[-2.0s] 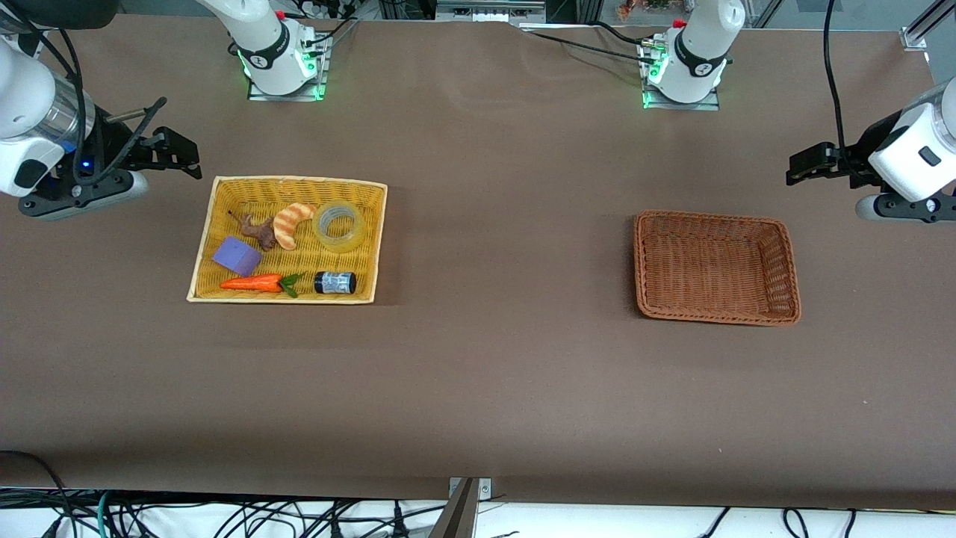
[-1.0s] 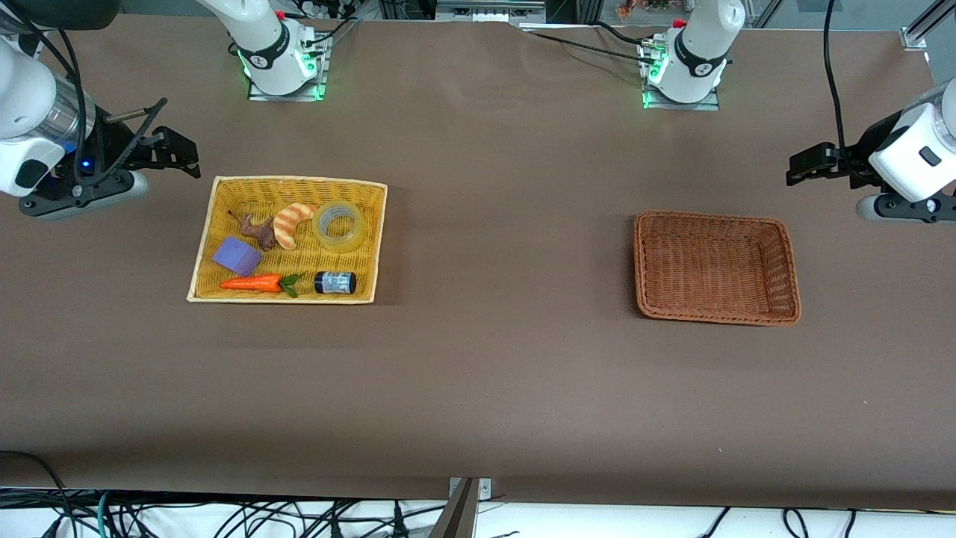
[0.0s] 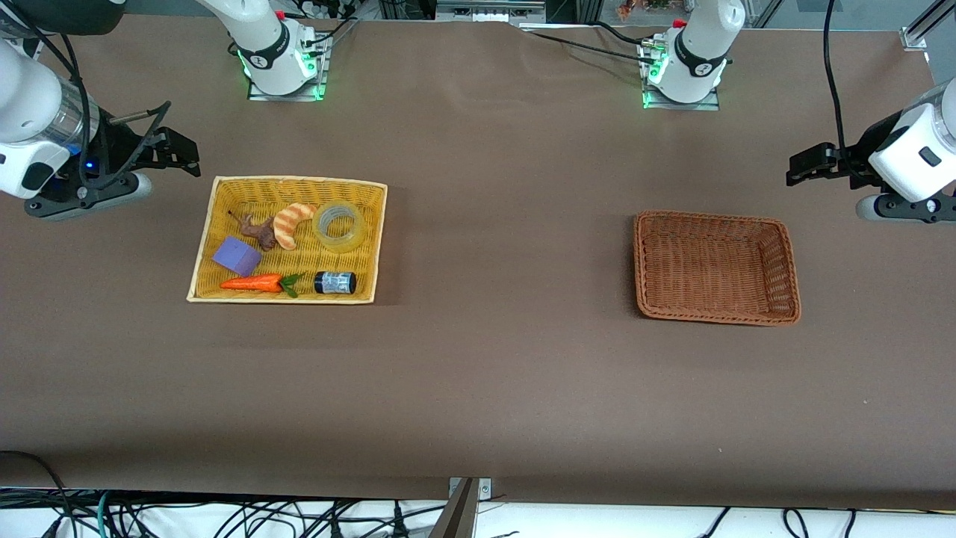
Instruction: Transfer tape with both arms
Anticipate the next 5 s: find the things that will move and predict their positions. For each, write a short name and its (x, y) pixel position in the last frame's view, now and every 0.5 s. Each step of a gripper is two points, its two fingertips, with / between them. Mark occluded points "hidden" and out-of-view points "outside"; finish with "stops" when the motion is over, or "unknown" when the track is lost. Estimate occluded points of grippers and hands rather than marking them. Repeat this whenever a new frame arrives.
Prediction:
yellow tape roll: (339, 226) (339, 226) (339, 226) (339, 226) (339, 226) (339, 226) (339, 226) (342, 228) (352, 231) (406, 224) (493, 216)
robot's left gripper: (789, 179)/(848, 182) (789, 179)/(848, 182) (789, 179)/(848, 183) (789, 179)/(848, 183) (789, 180)/(848, 183) (788, 181)/(847, 184) (787, 181)/(845, 185) (782, 181)/(839, 186) (769, 197)/(823, 200) (743, 241)/(793, 244) (689, 273)/(734, 277)
robot's right gripper: (139, 187)/(196, 172) (142, 186)/(199, 170) (151, 185)/(207, 170) (180, 201)/(233, 189) (248, 225)/(293, 218) (288, 224)/(327, 218) (301, 224)/(338, 219) (317, 226)/(329, 225) (313, 237)/(322, 236) (360, 230)/(371, 229) (471, 214)/(481, 214)

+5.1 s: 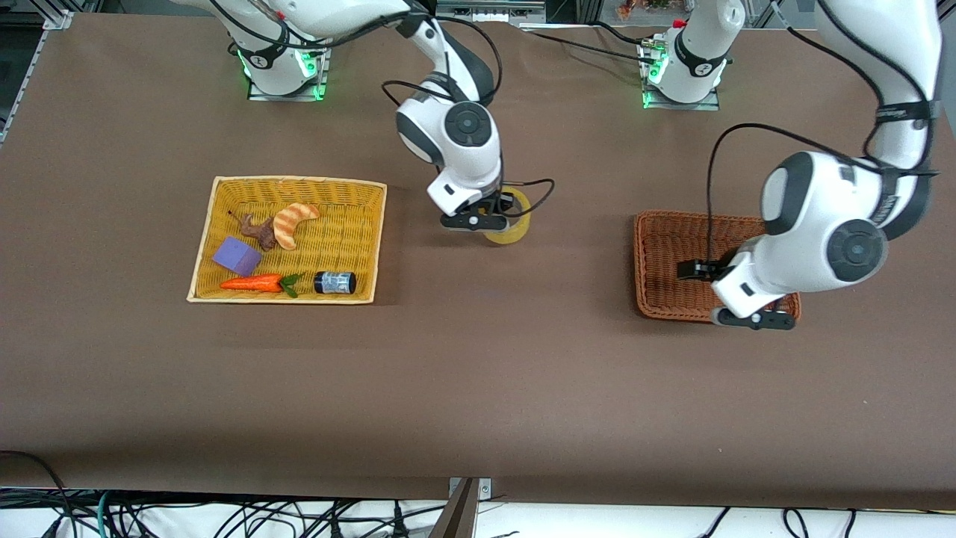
yellow tape roll: (505, 215) (524, 230) (524, 235) (524, 235) (524, 235) (524, 235) (524, 235) (534, 240) (544, 245) (580, 245) (678, 254)
robot's left gripper: (680, 274)/(725, 278) (652, 271)/(695, 276) (617, 260)/(661, 263) (573, 243)/(615, 245) (548, 229)/(589, 231) (546, 230)/(585, 230) (533, 229)/(571, 228) (536, 232)/(562, 233) (547, 244)/(556, 244) (597, 247)/(607, 248) (702, 263)/(712, 267)
robot's right gripper: (479, 214)/(488, 215) (502, 228)/(512, 229) (488, 233)/(521, 238) (395, 249)/(442, 250) (268, 237)/(318, 228) (175, 230)/(228, 215) (153, 223)/(207, 207) stops

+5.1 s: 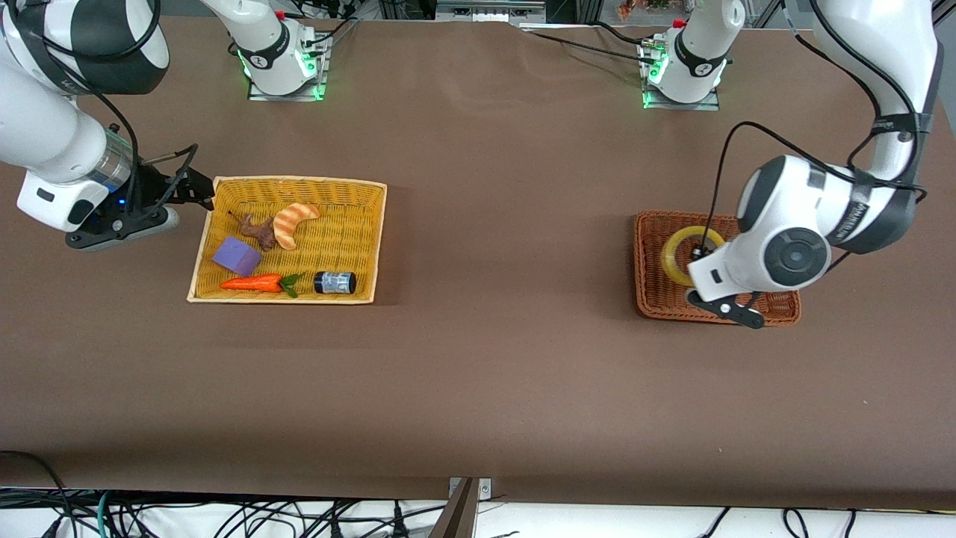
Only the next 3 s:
robot's left gripper: (709, 264)/(720, 267) (712, 267)/(721, 271) (700, 267)/(709, 270) (704, 260)/(736, 271) (752, 247)/(804, 256) (816, 202)/(880, 207) (795, 168)/(855, 174)

